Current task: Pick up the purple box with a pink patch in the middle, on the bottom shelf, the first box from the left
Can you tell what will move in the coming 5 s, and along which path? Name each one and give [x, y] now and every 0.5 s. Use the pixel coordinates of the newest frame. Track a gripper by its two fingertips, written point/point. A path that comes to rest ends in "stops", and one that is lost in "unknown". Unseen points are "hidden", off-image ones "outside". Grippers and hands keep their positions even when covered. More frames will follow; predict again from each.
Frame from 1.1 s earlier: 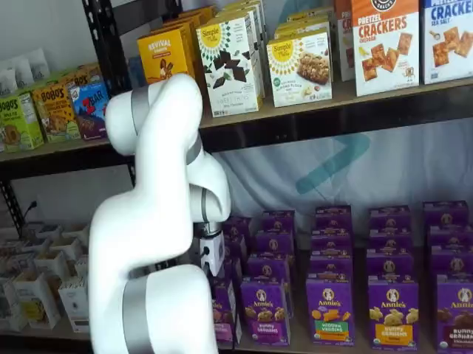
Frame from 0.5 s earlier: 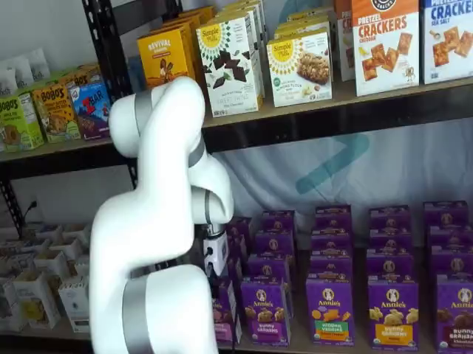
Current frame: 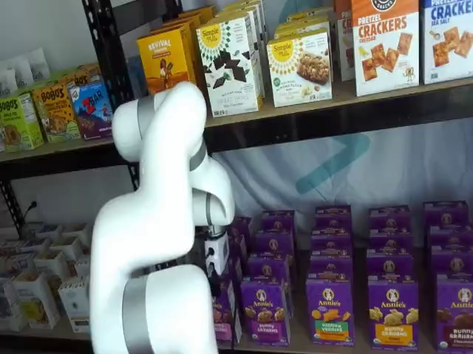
gripper: [217, 294]/[225, 272] [218, 296]/[225, 274] [217, 301]/[225, 279] [218, 305]/[225, 283] [219, 306]/[225, 289] [219, 307]/[224, 291] [218, 308]/[223, 292] [218, 307]/[222, 295] [218, 306]/[221, 297] [219, 304]/[222, 295] [218, 301]/[221, 293]

